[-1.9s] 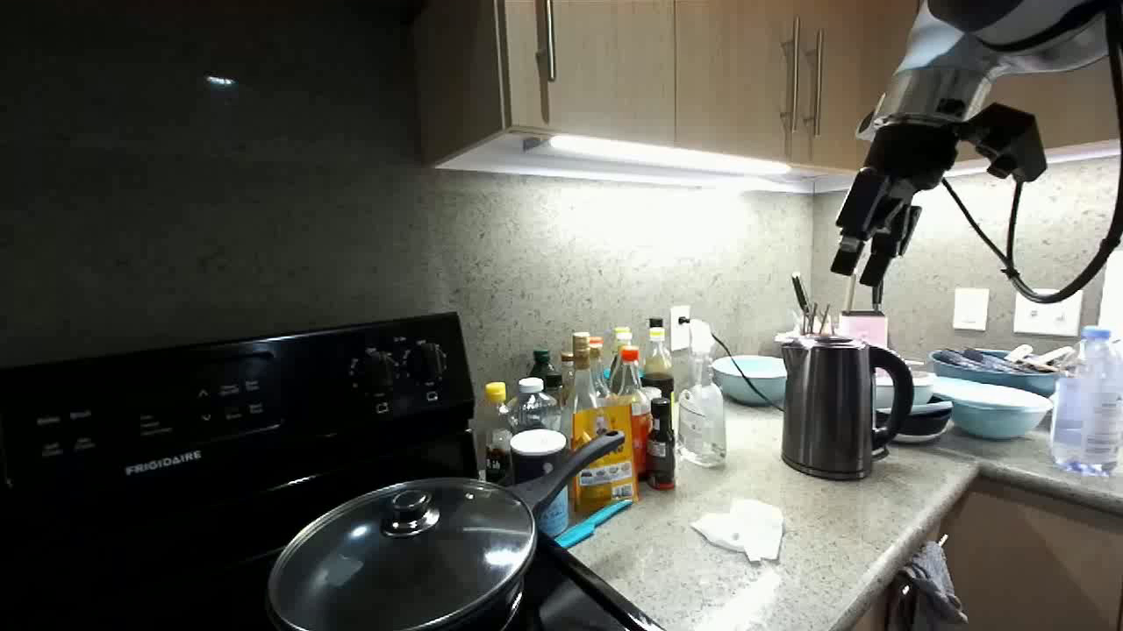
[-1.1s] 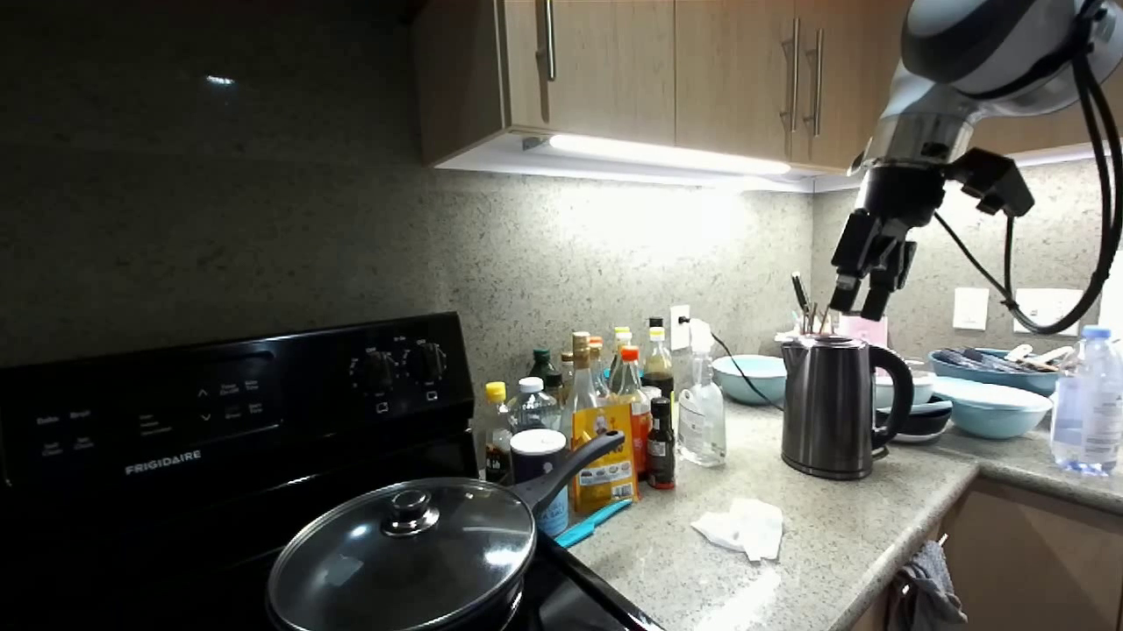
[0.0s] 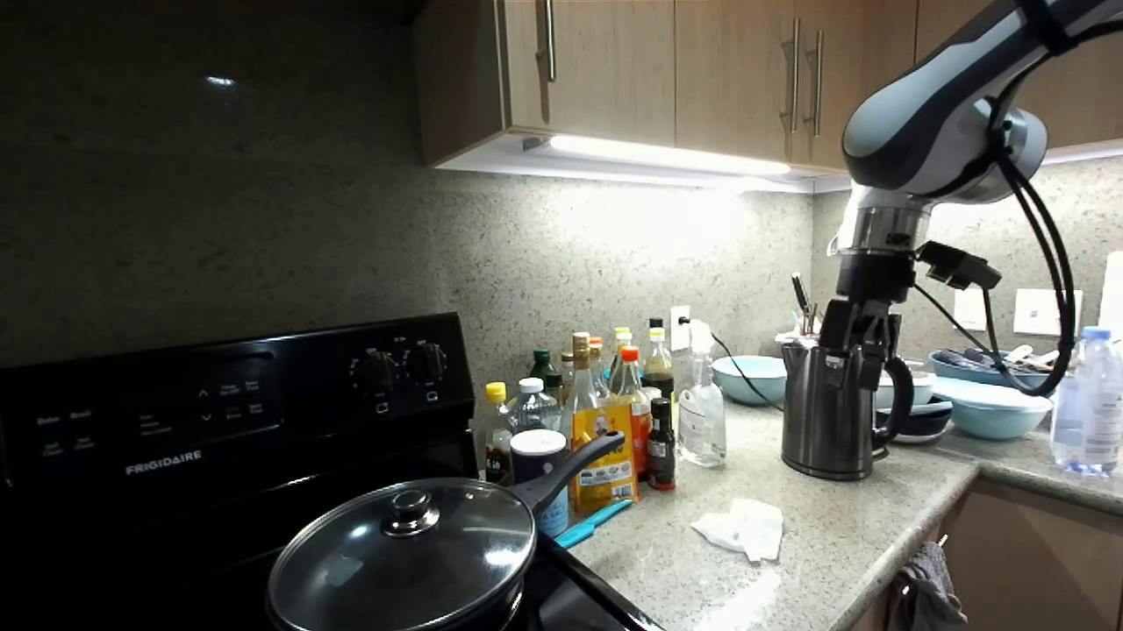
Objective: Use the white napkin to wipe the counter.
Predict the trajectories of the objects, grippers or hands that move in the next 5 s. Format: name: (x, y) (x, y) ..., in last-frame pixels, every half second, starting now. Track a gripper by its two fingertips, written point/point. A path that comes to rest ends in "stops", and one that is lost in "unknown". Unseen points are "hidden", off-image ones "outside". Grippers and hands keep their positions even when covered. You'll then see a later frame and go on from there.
white napkin: (741, 529) (741, 529) (741, 529) (741, 529) (741, 531) (746, 523) (749, 516) (741, 512) (709, 511) (646, 531) (649, 559)
gripper: (867, 392)/(835, 391) (820, 463)/(791, 474) (803, 472)/(775, 485) (778, 489)/(747, 502) (768, 518)/(748, 526) (770, 522)/(766, 523) (774, 517)/(772, 518) (814, 507)/(811, 508) (723, 507)/(721, 508) (665, 529)/(663, 530) (667, 552)/(666, 553)

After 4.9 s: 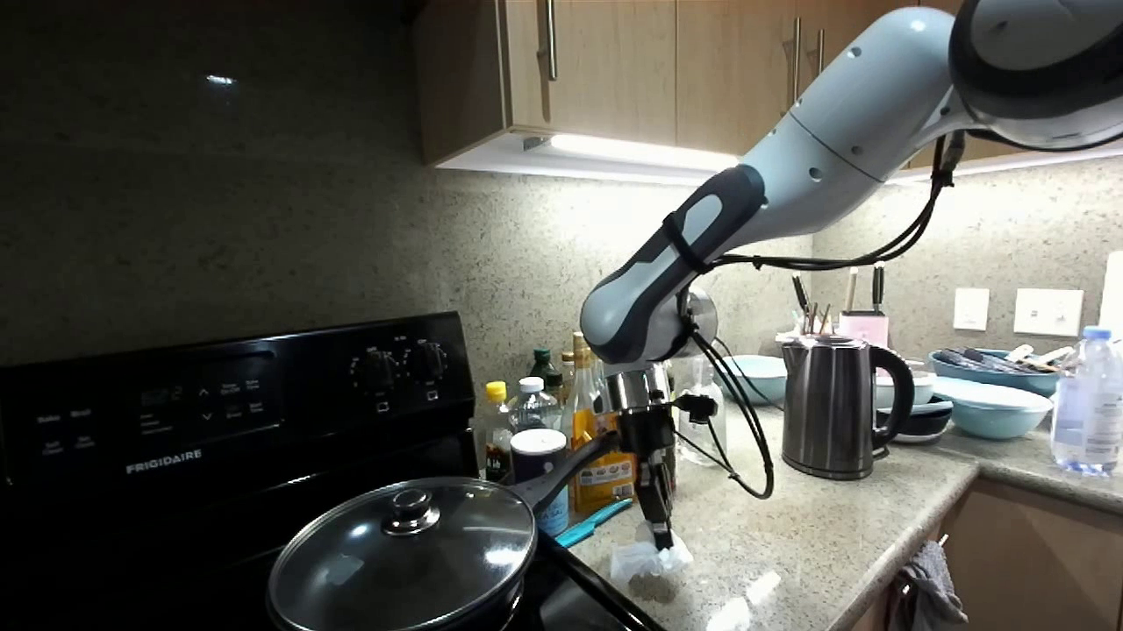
white napkin: (649, 559) (649, 559) (689, 517) (732, 473) (730, 471) (743, 509) (742, 545) (731, 555) (726, 553) (779, 533) (821, 531)
gripper: (667, 550)/(666, 551) (667, 551)/(666, 553) (672, 487)/(671, 488) (755, 468)/(753, 469) (753, 468)/(751, 469) (766, 506)/(764, 506) (771, 550)/(768, 551) (748, 566)/(746, 568) (740, 558)/(737, 559) (802, 540)/(798, 540) (868, 537)/(864, 538)

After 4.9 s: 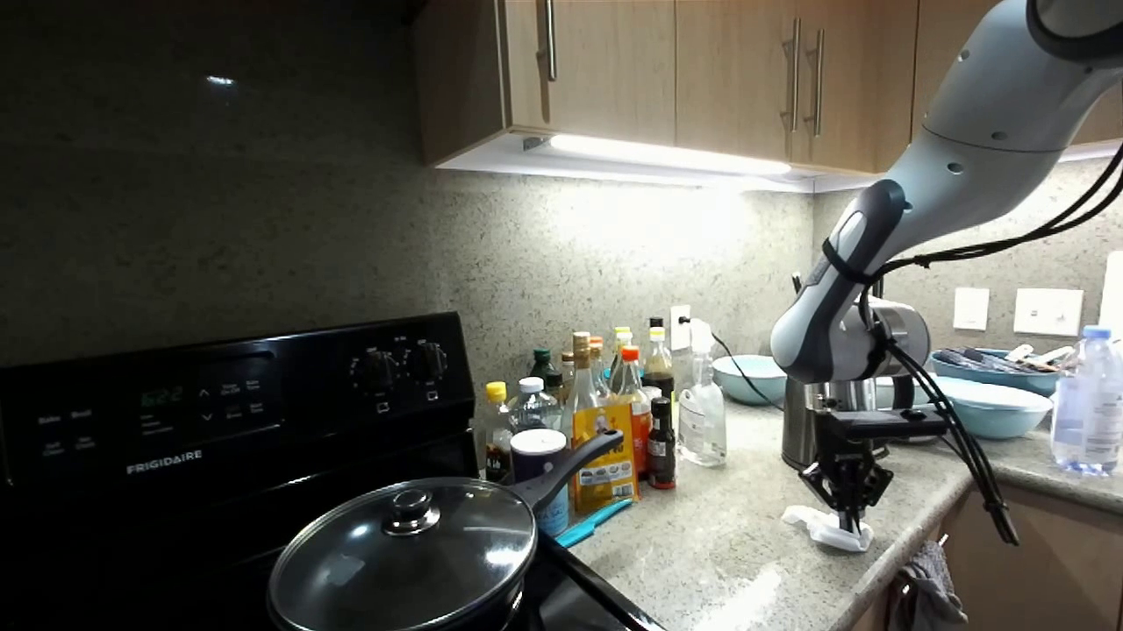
white napkin: (830, 528) (798, 540) (732, 564) (684, 601) (701, 621) (710, 618) (753, 600) (810, 581) (845, 560) (850, 526) (837, 499)
gripper: (851, 537)/(848, 538) (874, 540)/(870, 540) (742, 564)/(739, 565) (682, 595)/(680, 596) (736, 615)/(735, 617) (713, 607)/(712, 608) (787, 609)/(784, 610) (832, 595)/(828, 595) (872, 573)/(868, 571) (861, 543)/(857, 542) (886, 503)/(882, 501)

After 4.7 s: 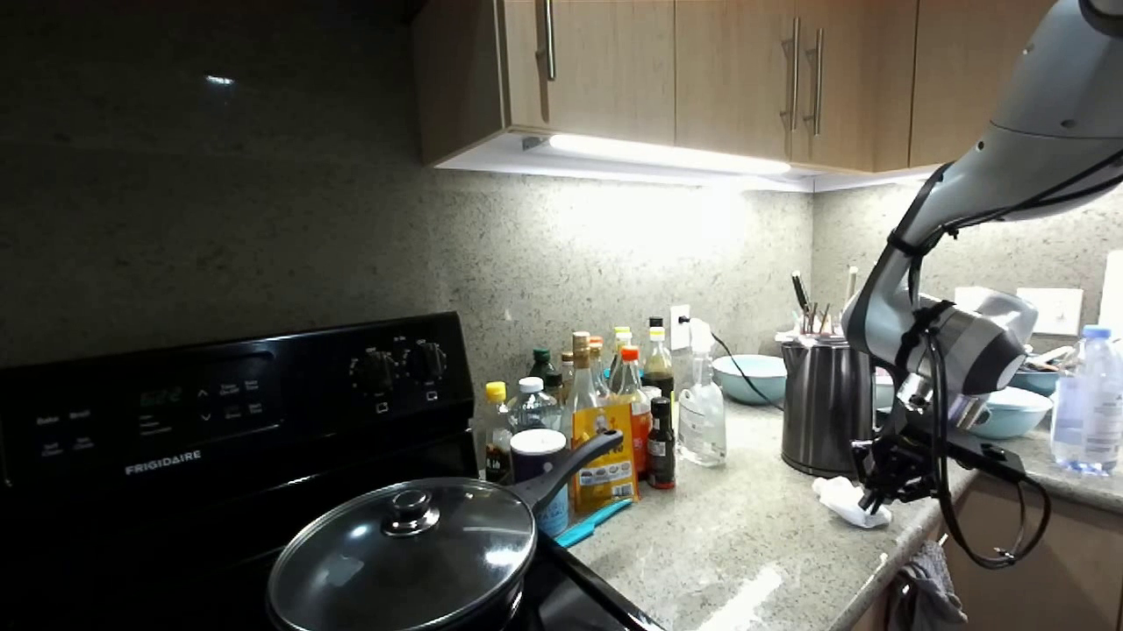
white napkin: (851, 501) (824, 497) (797, 494) (756, 506) (729, 520) (702, 535) (675, 552) (655, 571) (643, 582) (647, 587) (663, 573)
gripper: (865, 515)/(862, 513) (881, 500)/(878, 498) (812, 502)/(809, 501) (765, 522)/(762, 520) (755, 529)/(751, 528) (714, 544)/(710, 544) (692, 559)/(688, 559) (671, 577)/(667, 578) (659, 588)/(656, 589) (670, 591)/(647, 601) (695, 559)/(650, 576)

